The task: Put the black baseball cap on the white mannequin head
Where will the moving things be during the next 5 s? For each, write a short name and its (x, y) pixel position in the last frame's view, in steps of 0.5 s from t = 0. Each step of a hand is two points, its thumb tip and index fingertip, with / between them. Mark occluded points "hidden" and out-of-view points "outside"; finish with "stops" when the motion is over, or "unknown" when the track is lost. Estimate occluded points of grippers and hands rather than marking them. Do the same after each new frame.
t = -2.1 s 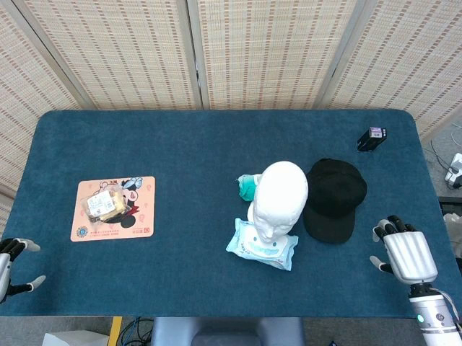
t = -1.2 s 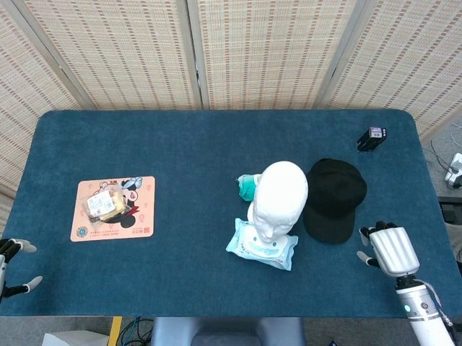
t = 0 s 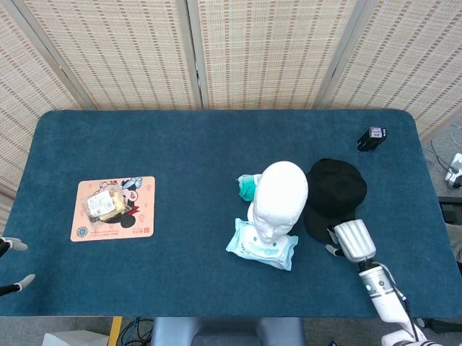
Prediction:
black baseball cap: (334, 199) (335, 197) (338, 191) (342, 183) (343, 179) (344, 175) (345, 173) (344, 173) (340, 174) (342, 177) (345, 161)
right robot hand: (326, 247)/(335, 241) (327, 242)/(335, 236) (335, 234)/(342, 224) (345, 225)/(350, 210) (349, 218)/(354, 206) (352, 212)/(357, 203) (355, 207)/(357, 201) (353, 205)/(356, 199) (349, 199)/(351, 193) (359, 186)/(361, 180) (368, 166)/(370, 160)

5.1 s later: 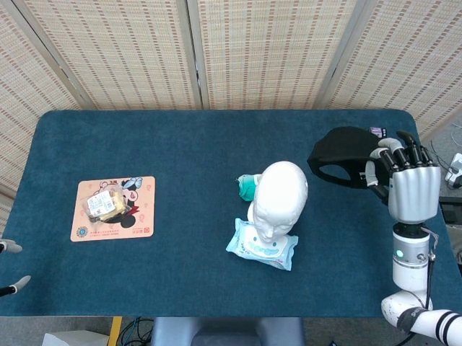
black baseball cap: (345, 157) (336, 139) (301, 142) (279, 154) (274, 167) (276, 178) (275, 187) (276, 194) (278, 202) (280, 206) (280, 208)
right robot hand: (370, 162)/(372, 156) (352, 138)/(354, 131) (310, 143)/(311, 133) (285, 160)/(286, 145) (280, 182)/(281, 162) (273, 200)/(274, 181) (266, 214)/(267, 197) (266, 226)/(267, 210) (266, 238)/(266, 223) (268, 244)/(268, 229) (270, 246)/(271, 231)

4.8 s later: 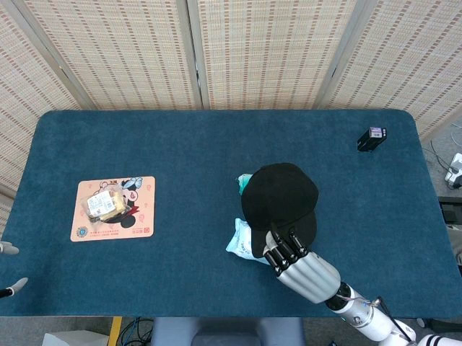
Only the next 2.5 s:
right robot hand: (269, 247)/(269, 232) (272, 245)/(273, 230) (276, 241)/(276, 228) (298, 241)/(286, 220) (336, 240)/(324, 212) (360, 235)/(357, 219)

